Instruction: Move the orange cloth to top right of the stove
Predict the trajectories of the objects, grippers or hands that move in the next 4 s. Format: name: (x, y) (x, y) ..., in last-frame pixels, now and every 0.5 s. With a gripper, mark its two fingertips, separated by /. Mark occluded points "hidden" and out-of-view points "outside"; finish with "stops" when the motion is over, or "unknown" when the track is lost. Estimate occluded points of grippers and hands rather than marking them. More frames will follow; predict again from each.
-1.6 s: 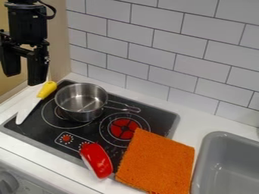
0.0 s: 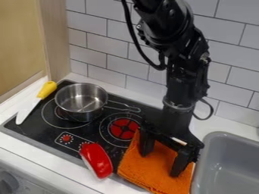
orange cloth: (158, 163) (166, 158) (160, 146) (156, 132) (160, 123) (155, 121) (157, 121) (160, 122) (160, 122)
black robot gripper: (145, 154)/(175, 175) (153, 147)/(181, 166) (148, 136)/(174, 155) (145, 123)/(169, 140) (149, 116)/(172, 132) (135, 105)/(159, 120) (135, 88)/(161, 100) (139, 71)/(165, 82) (110, 64)/(135, 75)

